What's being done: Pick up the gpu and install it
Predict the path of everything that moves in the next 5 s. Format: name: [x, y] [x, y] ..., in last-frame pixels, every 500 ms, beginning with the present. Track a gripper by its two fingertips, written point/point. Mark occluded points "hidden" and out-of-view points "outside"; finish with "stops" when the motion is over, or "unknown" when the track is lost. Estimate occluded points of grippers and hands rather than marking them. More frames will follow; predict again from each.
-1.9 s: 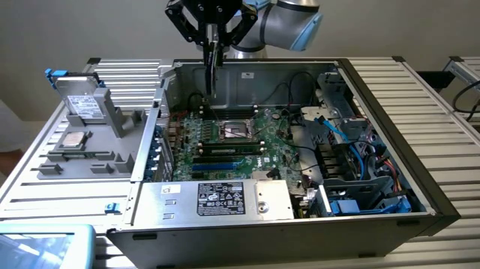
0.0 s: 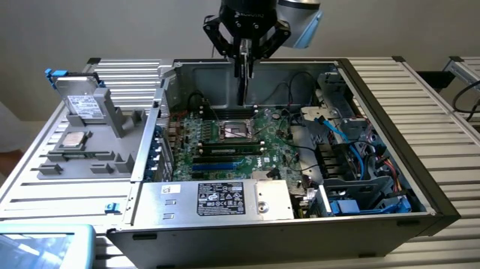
gripper: [247, 73]/[237, 72] [247, 73]/[237, 73] [246, 74]/[236, 74] [245, 74]/[235, 75] [244, 75]/[234, 76] [243, 75]/[234, 76] [242, 75]/[233, 77] [241, 76]/[233, 78] stops

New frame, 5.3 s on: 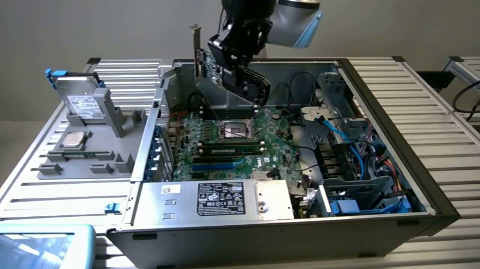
graphics card: [234, 78] [233, 78] [232, 78] [231, 79] [231, 80] [231, 82] [232, 83] [232, 84] stops
gripper: [238, 78]/[232, 82] [238, 79]/[232, 83] [237, 80]/[232, 85] [236, 80]/[232, 86] [236, 81]/[233, 87] [236, 82]/[234, 88] [238, 83]/[237, 89] [240, 83]/[239, 90] stops

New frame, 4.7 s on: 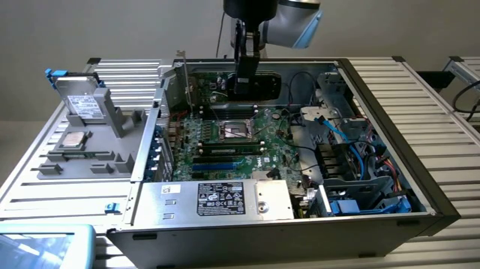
graphics card: [233, 86] [231, 88] [230, 91] [228, 94] [226, 97] [224, 101] [222, 104] [222, 109] [221, 114] [220, 117] [219, 120]
gripper: [240, 85]/[241, 91] [240, 87]/[241, 93] [236, 90]/[237, 96] [231, 93]/[231, 99] [229, 96]/[229, 102] [229, 99]/[229, 105] [229, 102]/[229, 108] [228, 107]/[229, 113] [228, 111]/[228, 118] [227, 115]/[227, 121] [226, 117]/[226, 124]

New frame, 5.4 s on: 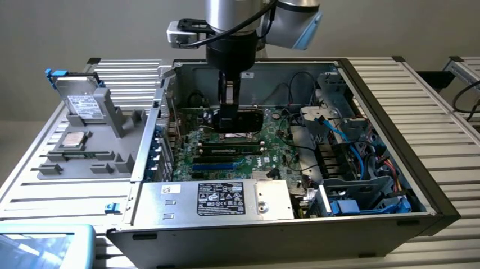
graphics card: [219, 121] [217, 124] [215, 126] [215, 129] [215, 135] [215, 139] [215, 142] [215, 145] [215, 147] [215, 149] [215, 151]
gripper: [226, 119]/[226, 125] [224, 121]/[224, 127] [223, 123]/[222, 129] [222, 126]/[222, 133] [222, 132]/[222, 139] [222, 135]/[222, 142] [222, 139]/[222, 146] [222, 141]/[222, 148] [222, 143]/[222, 151] [222, 146]/[222, 153] [222, 147]/[222, 154]

